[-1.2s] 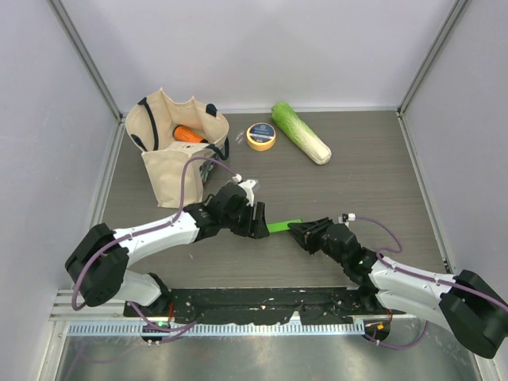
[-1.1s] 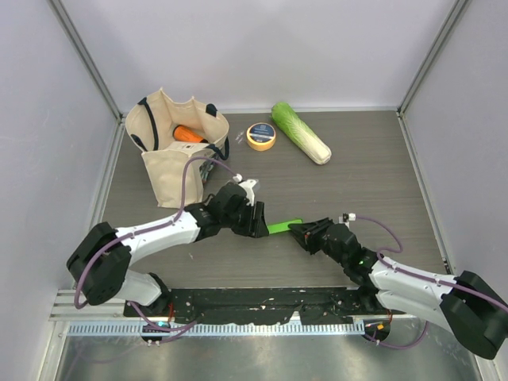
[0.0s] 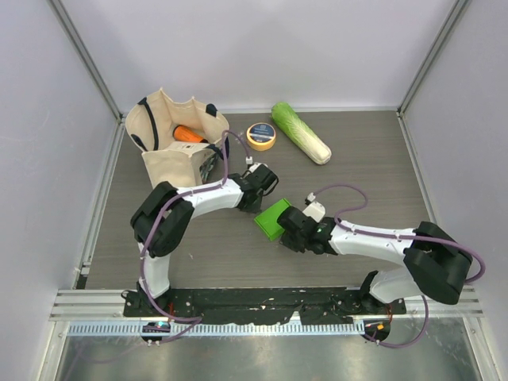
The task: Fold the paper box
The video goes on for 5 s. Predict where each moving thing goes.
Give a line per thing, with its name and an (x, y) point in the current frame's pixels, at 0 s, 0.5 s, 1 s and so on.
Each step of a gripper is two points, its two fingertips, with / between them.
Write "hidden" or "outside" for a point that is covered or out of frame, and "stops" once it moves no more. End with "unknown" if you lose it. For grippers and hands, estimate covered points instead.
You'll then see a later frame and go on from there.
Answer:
green paper box: (275, 219) (281, 216) (285, 214) (285, 214) (285, 214) (283, 214) (280, 215) (277, 216) (278, 218) (280, 219) (281, 221)
robot's left gripper: (249, 209)/(251, 209) (253, 216)/(253, 216) (259, 239)/(260, 239) (250, 197)/(272, 204) (258, 188)/(276, 195) (274, 190)/(278, 191) (281, 202)/(281, 202) (280, 199)/(280, 200) (255, 198)/(262, 198) (255, 218)/(257, 219) (263, 224)/(265, 224)
robot's right gripper: (283, 241)/(283, 241) (276, 237)/(276, 237) (278, 230)/(278, 230) (306, 216)/(324, 231) (296, 207)/(313, 228) (293, 204)/(305, 227) (288, 197)/(299, 219) (284, 196)/(296, 217) (305, 199)/(325, 213) (301, 238)/(301, 238) (291, 236)/(291, 236)

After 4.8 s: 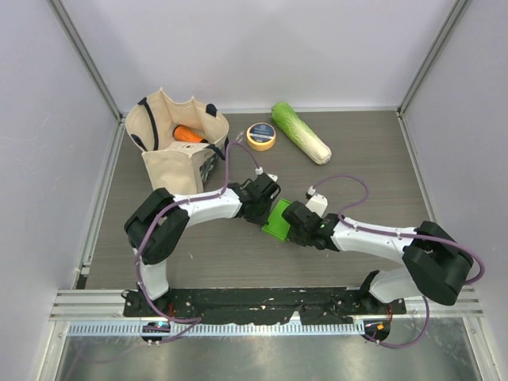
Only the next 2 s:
green paper box: (281, 221) (280, 231) (281, 251) (279, 263) (276, 265)
robot's left gripper: (263, 223)/(264, 223) (263, 239)/(264, 239) (264, 268)/(264, 268) (262, 280)/(263, 280) (235, 269)/(252, 275)
robot's right gripper: (291, 236)/(291, 236) (292, 240)/(292, 240) (294, 266)/(294, 266) (294, 275)/(294, 275) (294, 265)/(300, 265)

